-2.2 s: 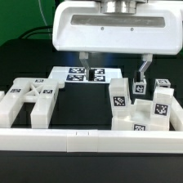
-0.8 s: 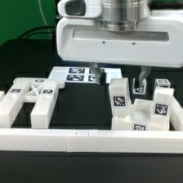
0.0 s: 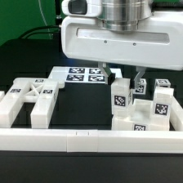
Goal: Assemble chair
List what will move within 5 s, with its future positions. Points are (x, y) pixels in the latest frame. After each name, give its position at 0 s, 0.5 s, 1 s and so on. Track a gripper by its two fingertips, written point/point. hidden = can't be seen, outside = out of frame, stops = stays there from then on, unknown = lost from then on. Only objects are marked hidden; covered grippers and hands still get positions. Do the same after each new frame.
white chair leg: (122, 98) (123, 99) (128, 102) (131, 103) (133, 103) (133, 103) (133, 103) (133, 103) (132, 103) (133, 104) (135, 104)
white chair seat with one leg: (143, 116) (145, 116) (151, 120) (153, 120) (154, 120) stops
gripper: (114, 85)/(130, 87) (116, 85)/(130, 89) (122, 87)/(131, 92) (129, 88)/(134, 93) (123, 88)/(144, 99) (116, 90)/(150, 98) (114, 93)/(153, 95) (115, 95)/(149, 94) (124, 94)/(141, 95) (124, 94)/(140, 96) (129, 94)/(142, 98)

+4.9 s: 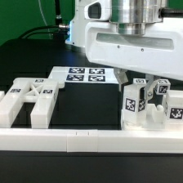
white chair leg: (134, 104) (135, 105) (136, 105) (136, 106) (136, 106) (136, 106) (135, 106) (134, 106) (135, 107) (136, 107) (136, 108)
gripper: (128, 94)/(143, 97) (129, 94)/(138, 99) (134, 94)/(136, 99) (134, 91)/(144, 102) (127, 92)/(153, 102) (120, 95)/(156, 101) (119, 97)/(151, 99) (126, 97)/(143, 99) (128, 97)/(143, 100) (132, 96)/(140, 102) (128, 94)/(146, 104)

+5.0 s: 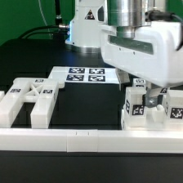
gripper: (128, 94)/(146, 104) (123, 96)/(157, 103) (118, 98)/(157, 102) (114, 102)/(153, 101) (125, 101)/(142, 101) (126, 100)/(143, 102) (128, 99)/(140, 104) (130, 99)/(139, 105) (124, 97)/(151, 107) (120, 99)/(157, 105) (116, 101)/(156, 102)

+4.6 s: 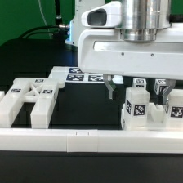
gripper: (119, 99)/(158, 104) (116, 102)/(156, 102) (122, 102)/(148, 101) (126, 101)/(144, 102) (128, 100)/(142, 104) (130, 100)/(139, 105) (122, 98)/(149, 108) (122, 100)/(157, 108) (118, 102)/(156, 105) (114, 102)/(152, 102) (126, 101)/(143, 101)

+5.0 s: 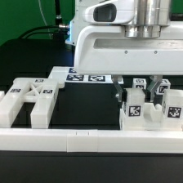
white chair leg: (134, 109) (135, 109) (135, 109) (134, 108) (135, 108) (133, 108) (131, 107) stops
gripper: (126, 101)/(143, 101) (127, 100)/(144, 101) (126, 99)/(141, 102) (126, 97)/(137, 102) (128, 96)/(132, 101) (129, 95)/(128, 101) (129, 93)/(128, 103) (122, 86)/(144, 97) (117, 87)/(151, 94) (118, 75)/(157, 78) (118, 77)/(156, 79)

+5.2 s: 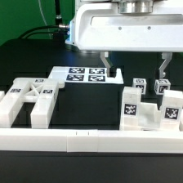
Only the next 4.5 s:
white chair leg: (131, 107) (131, 107) (131, 107) (131, 107) (131, 107) (131, 107) (132, 108) (123, 109) (121, 97) (108, 78)
white chair seat with one leg: (152, 119) (152, 119) (152, 119) (152, 119) (152, 119) (152, 119) (152, 119) (143, 120) (142, 108) (131, 90)
gripper: (116, 77)/(155, 79) (102, 74)/(140, 73) (105, 84)/(141, 84) (107, 93)/(142, 94) (112, 106)/(146, 107) (107, 113)/(140, 116) (104, 117)/(137, 119) (114, 117)/(127, 118) (114, 112)/(126, 113) (104, 86)/(117, 87)

